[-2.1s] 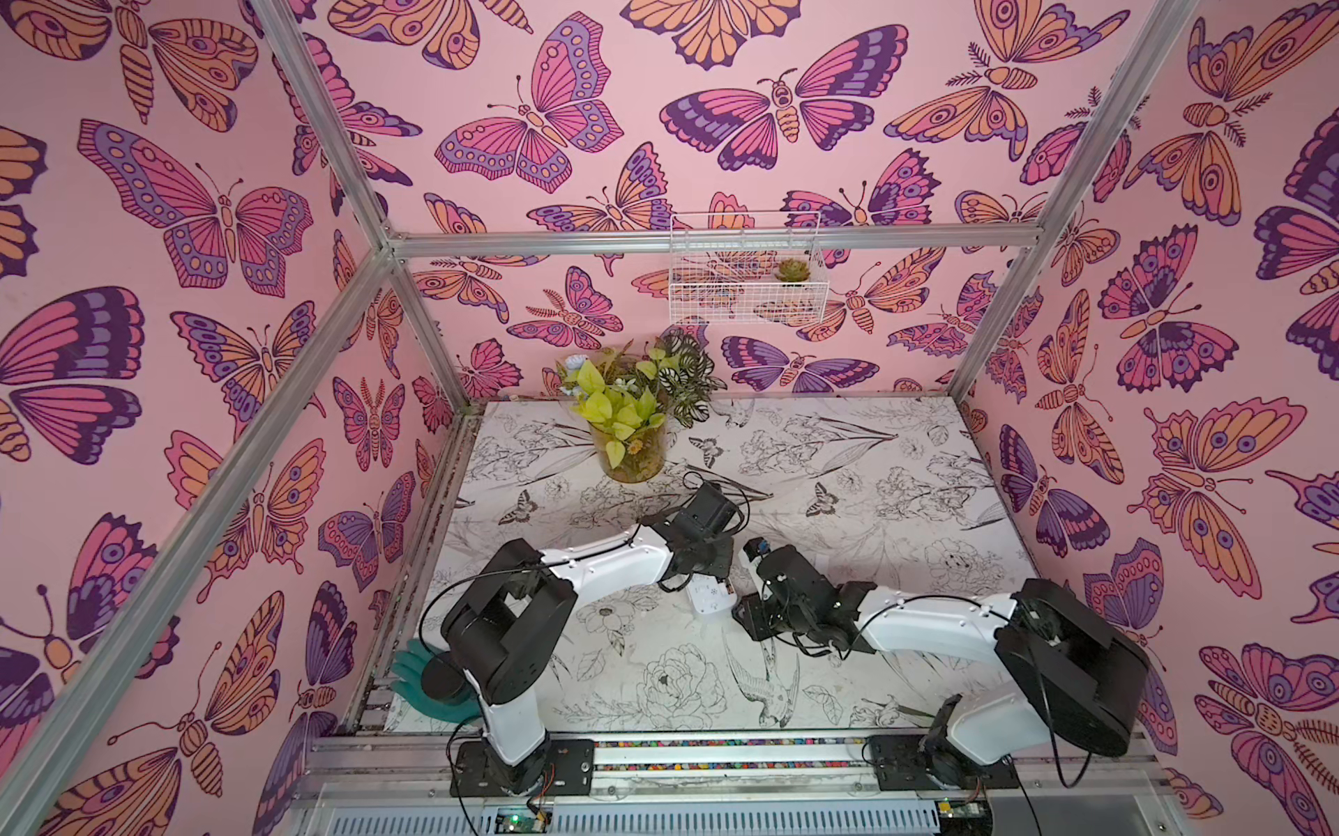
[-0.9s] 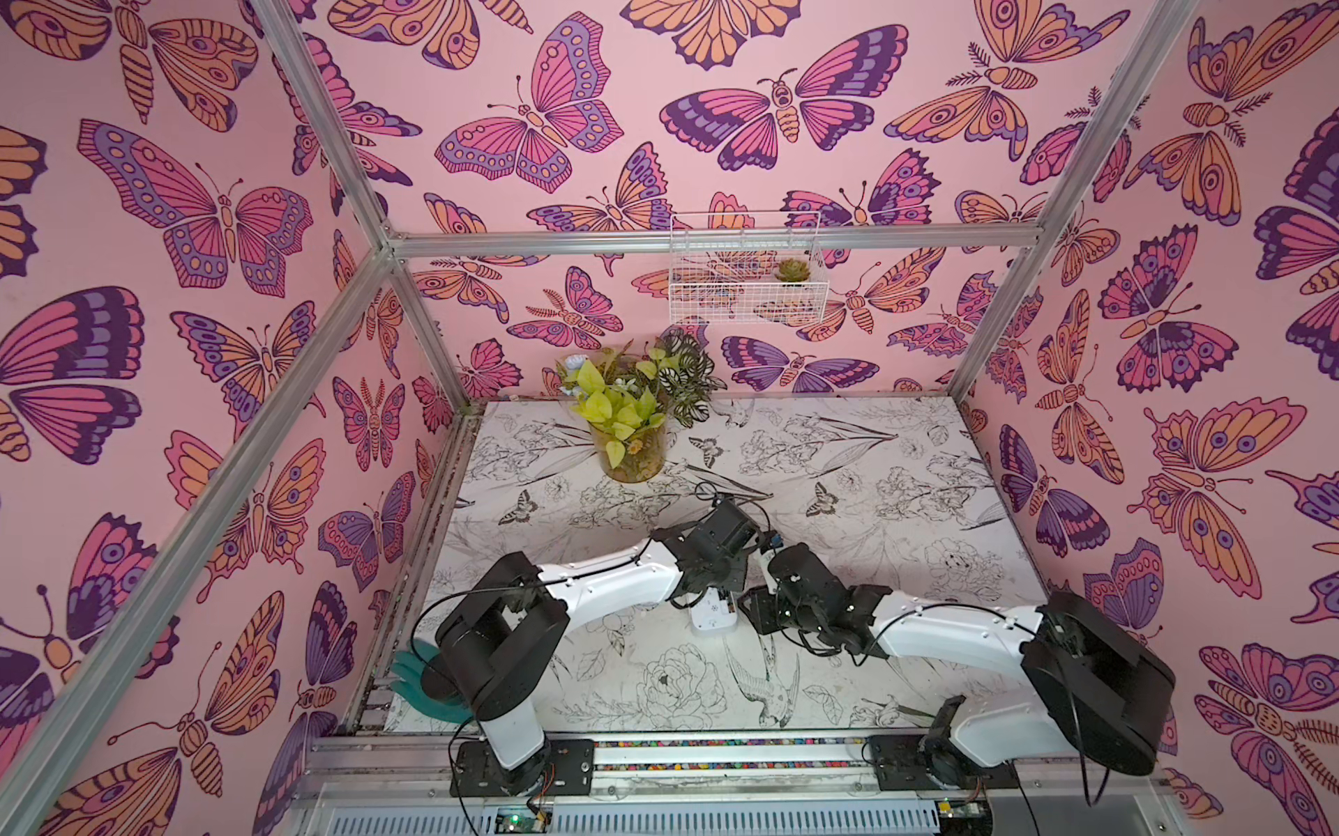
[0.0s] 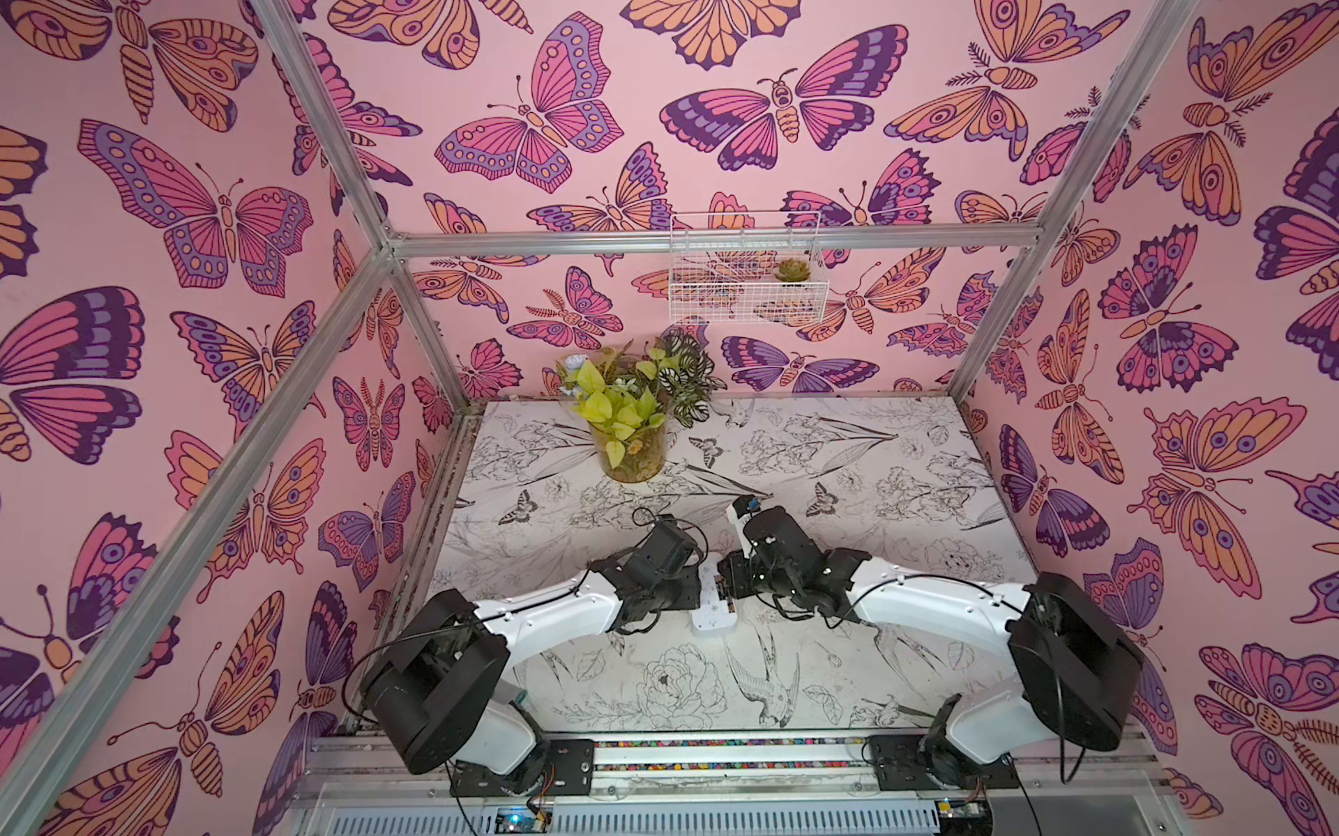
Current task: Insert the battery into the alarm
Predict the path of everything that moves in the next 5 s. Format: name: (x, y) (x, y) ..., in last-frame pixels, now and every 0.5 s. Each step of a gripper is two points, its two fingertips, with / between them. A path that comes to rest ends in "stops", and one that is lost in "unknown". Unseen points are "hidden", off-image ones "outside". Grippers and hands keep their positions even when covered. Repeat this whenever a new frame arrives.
robot's right gripper: (717, 566)/(723, 565) (715, 575)/(720, 574) (716, 575)/(717, 574) (716, 575)/(716, 575) (719, 586)/(719, 586) (776, 542)/(796, 542) (812, 576)/(836, 579) (809, 577)/(829, 580) (811, 579)/(827, 582) (810, 579)/(823, 581) (807, 598)/(820, 600)

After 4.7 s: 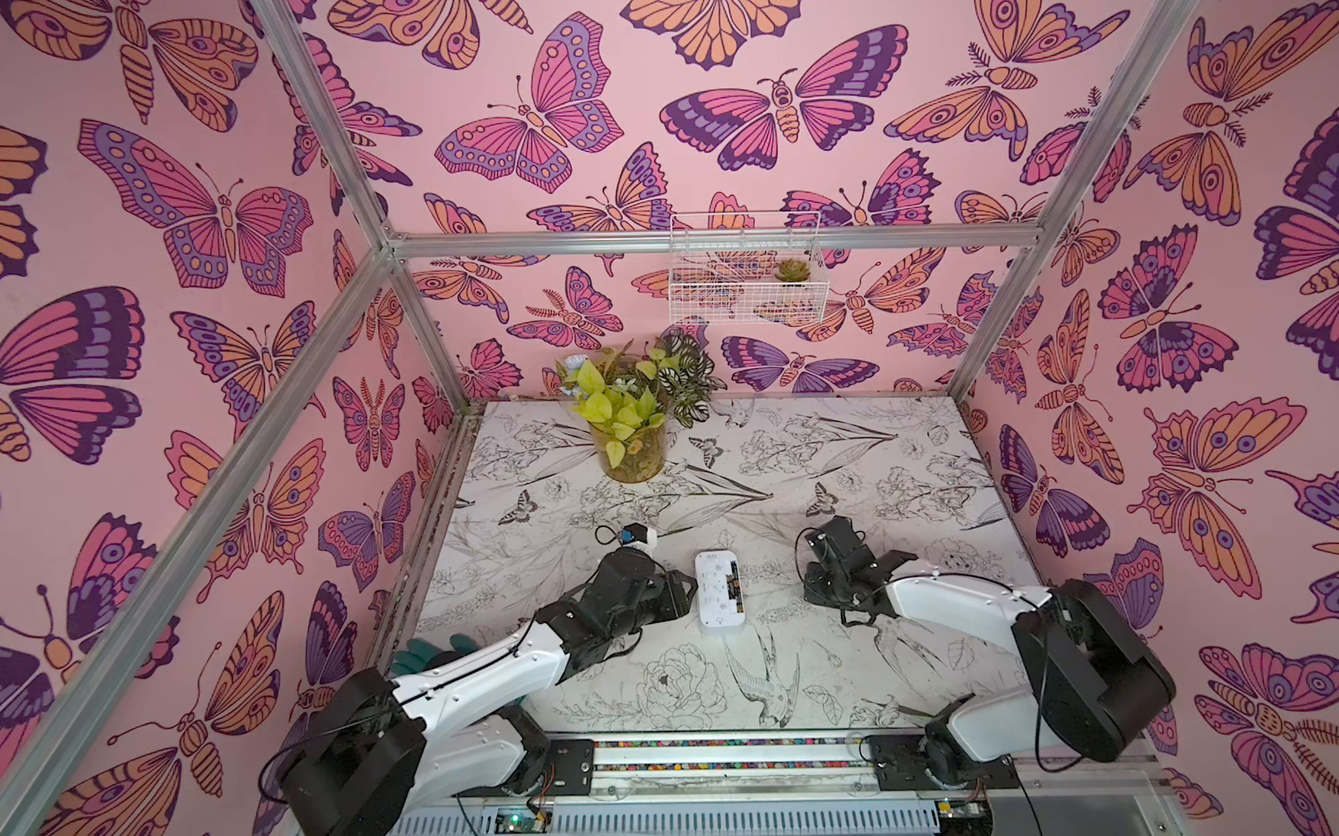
robot's left gripper: (674, 588)/(696, 583) (691, 582)/(713, 579) (753, 586)/(773, 584) (774, 587)/(793, 583) (792, 596)/(811, 593) (786, 603)/(806, 600) (781, 600)/(801, 597) (780, 603)/(799, 599) (786, 607)/(805, 603) (794, 613)/(813, 608) (801, 614)/(819, 609)
robot's right gripper: (811, 585)/(824, 588) (801, 612)/(814, 614) (806, 627)/(819, 629) (808, 631)/(822, 633) (811, 635)/(825, 637) (809, 637)/(829, 639) (810, 641)/(832, 642) (812, 641)/(827, 641) stops

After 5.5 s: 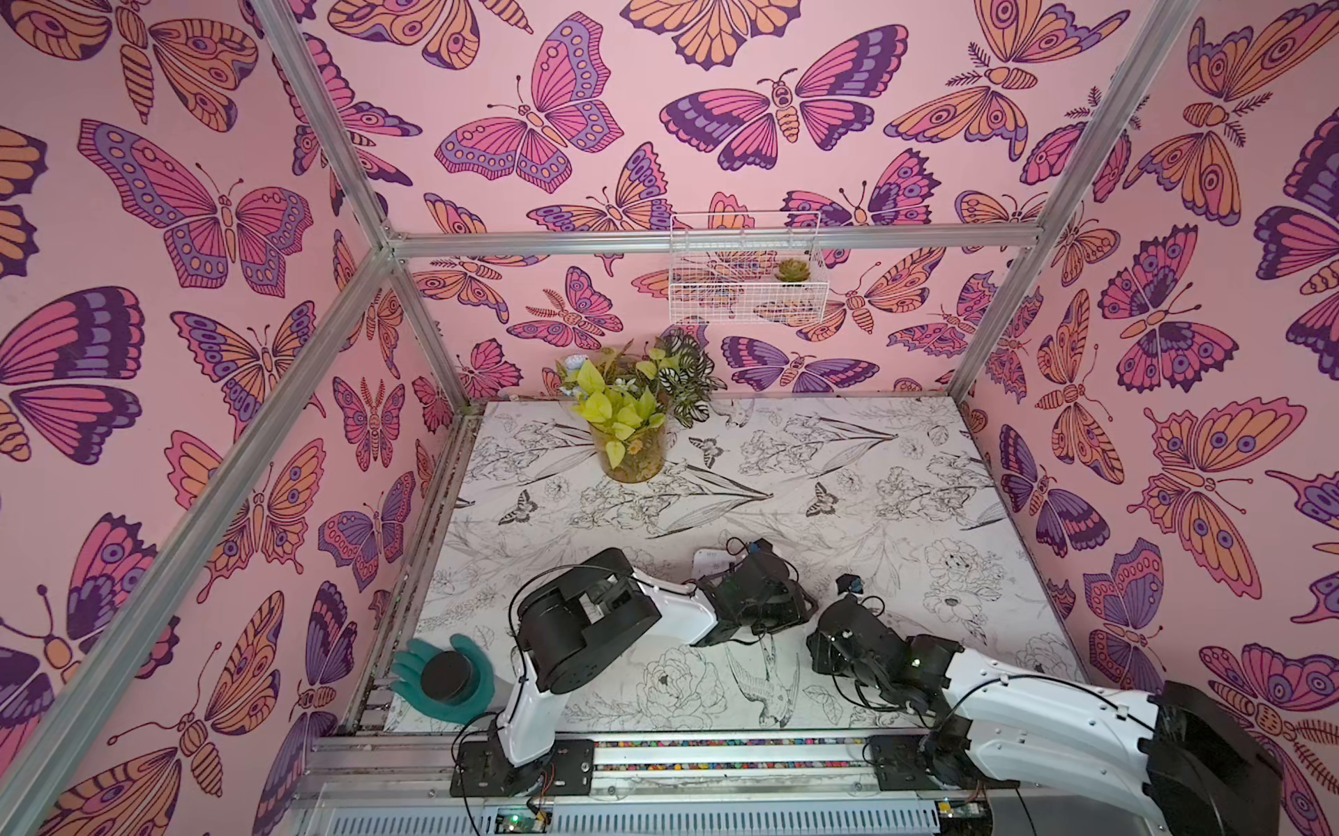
white battery cover: hidden hidden hidden hidden (728, 535) (739, 531) (754, 527) stops
robot's left gripper: (802, 615)/(819, 609) (807, 616)/(818, 611) (811, 615)/(813, 614) (792, 571)/(793, 571) (700, 519)/(701, 518) (744, 506)/(744, 506) stops
robot's right gripper: (807, 641)/(819, 642) (807, 641)/(819, 642) (806, 640)/(820, 642) (807, 607)/(833, 607) (814, 543)/(833, 552) (780, 525)/(782, 528) (763, 528)/(762, 530) stops

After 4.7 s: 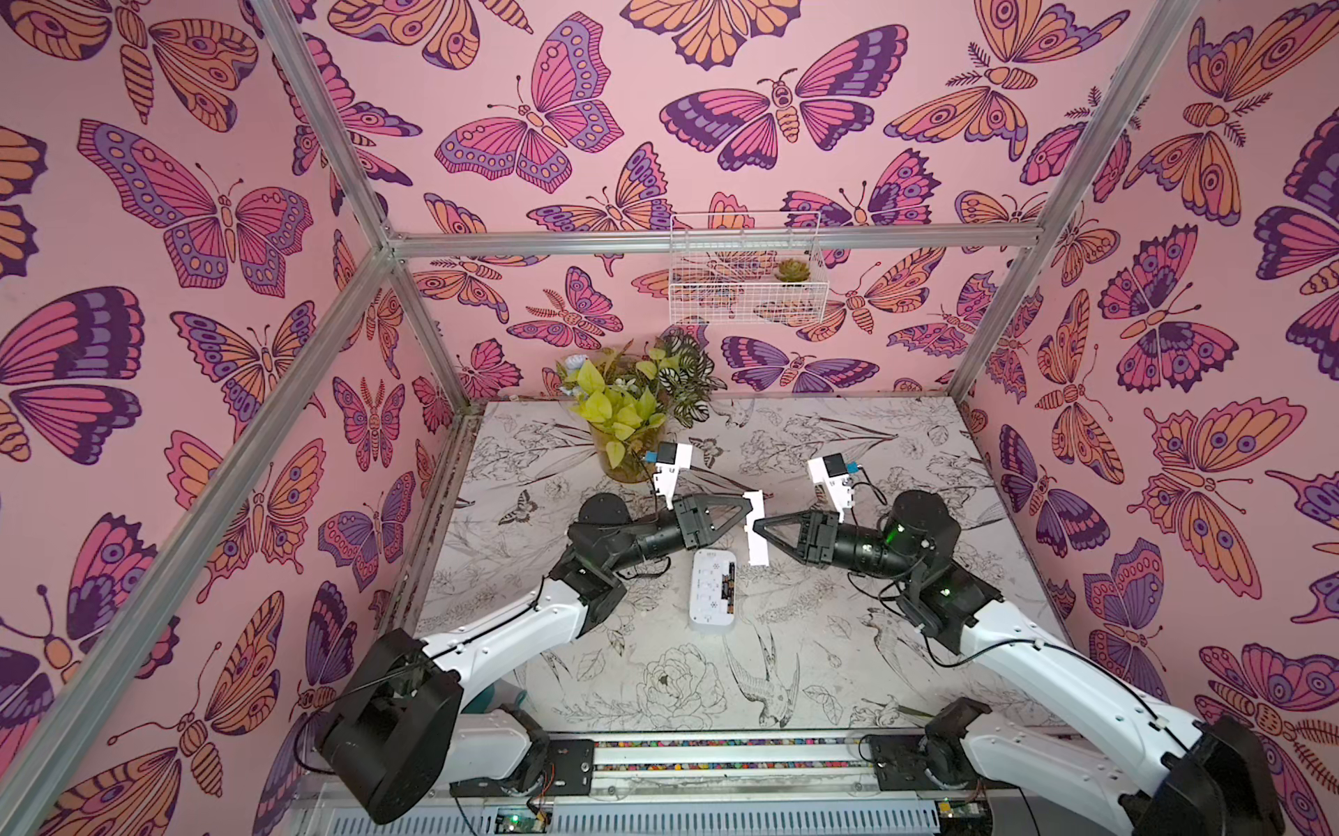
white battery cover: (755, 527) (755, 527) (757, 533) (762, 574) (756, 586) (745, 584) stops
robot's left gripper: (751, 505)/(752, 505) (751, 506)/(752, 506) (732, 519)/(743, 515) (671, 606)/(694, 597) (699, 604)/(716, 598) stops
robot's right gripper: (757, 527)/(757, 528) (761, 525)/(761, 526) (763, 530)/(763, 530) (770, 588)/(771, 589) (750, 578)/(751, 579) (739, 576)/(739, 577) (745, 576)/(746, 576) (742, 578)/(742, 578) (741, 577)/(744, 579) stops

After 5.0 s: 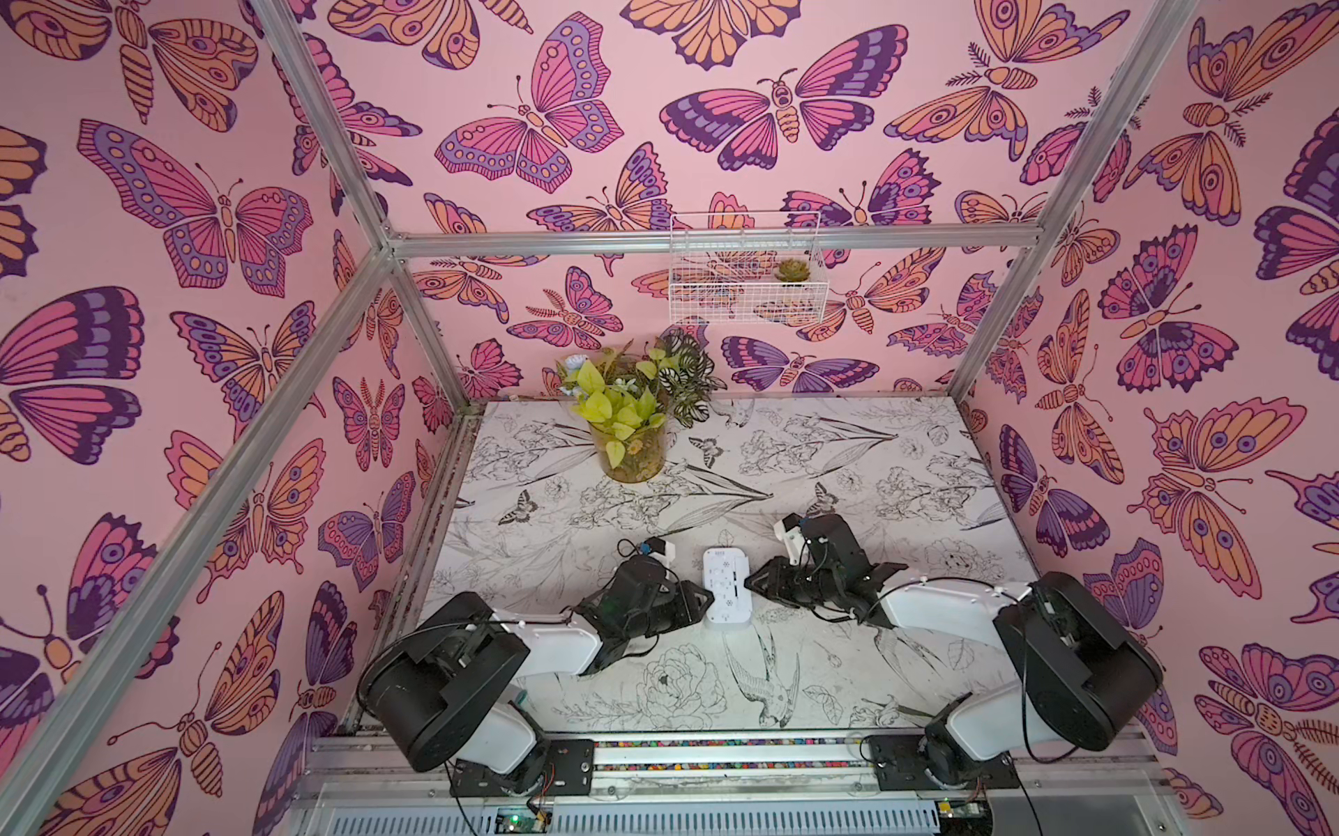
white digital alarm clock: (726, 585) (726, 585) (726, 585) (726, 585) (725, 585) (722, 584) (722, 581) (720, 581) hidden hidden (716, 560)
robot's left gripper: (700, 602)/(713, 597) (698, 590)/(714, 584) (699, 590)/(714, 584) (701, 590)/(715, 584) (701, 591)/(715, 586) (700, 590)/(714, 585) (696, 590)/(710, 584) (656, 589)/(679, 576) (639, 600)/(666, 584) (640, 602)/(669, 584) (669, 589)/(700, 567)
robot's right gripper: (744, 583)/(752, 586) (740, 576)/(750, 579) (736, 577)/(746, 579) (743, 578)/(753, 580) (740, 580)/(745, 580) (733, 574)/(738, 575) (730, 581)/(750, 581) (703, 589)/(753, 581) stops

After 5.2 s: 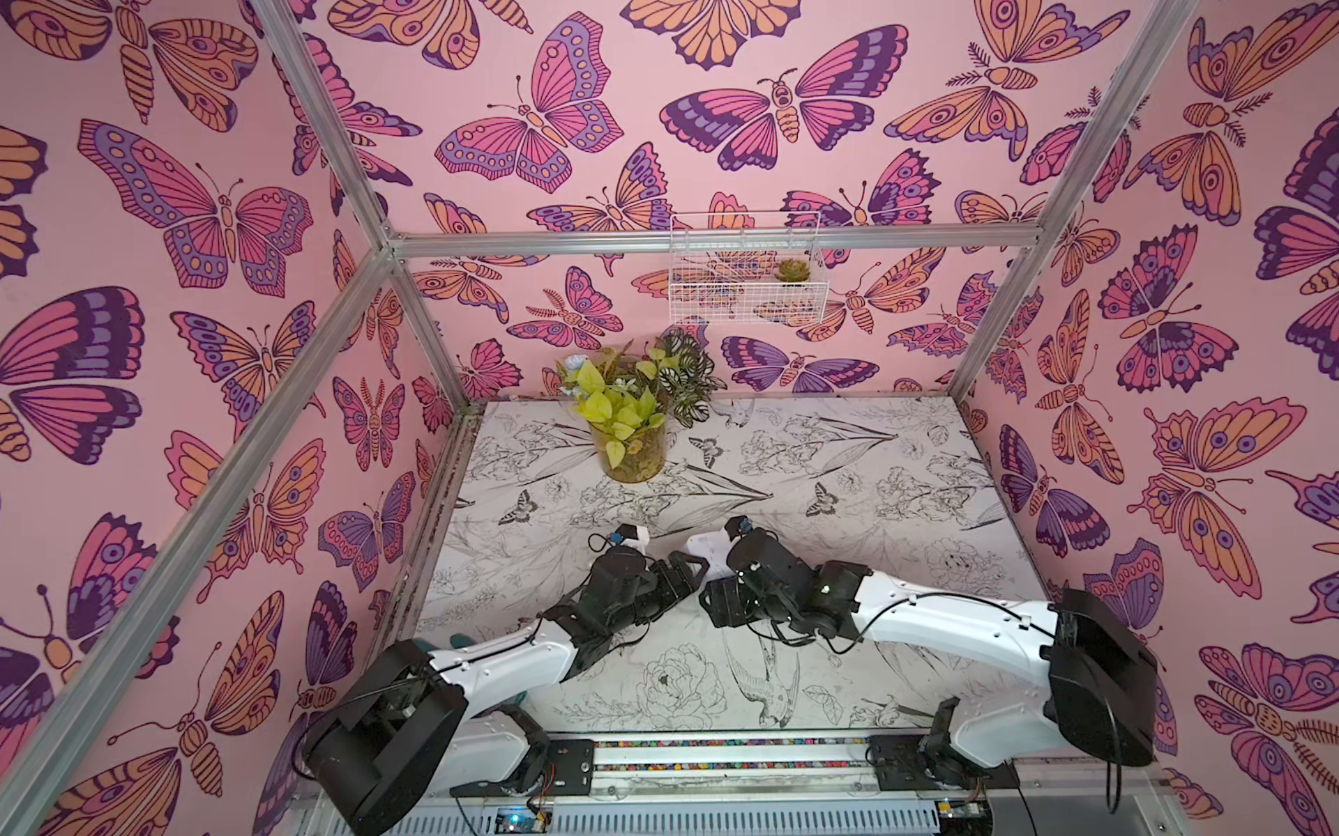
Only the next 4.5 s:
white digital alarm clock: (716, 560) (694, 569) (656, 587) (641, 593) (634, 595) (644, 596) stops
robot's left gripper: (680, 584)/(707, 563) (693, 575)/(706, 563) (648, 560)/(672, 555) (618, 562)/(642, 569) (627, 564)/(646, 576) (641, 577)/(668, 594) (656, 565)/(699, 579) (547, 536)/(605, 525) (482, 555)/(537, 535) (500, 537)/(552, 525)
robot's right gripper: (701, 598)/(738, 588) (701, 601)/(738, 592) (731, 571)/(778, 561) (794, 557)/(847, 559) (801, 559)/(854, 563) (803, 561)/(856, 566) (803, 559)/(856, 563) (811, 526)/(871, 523) (880, 513)/(938, 522) (878, 510)/(933, 518)

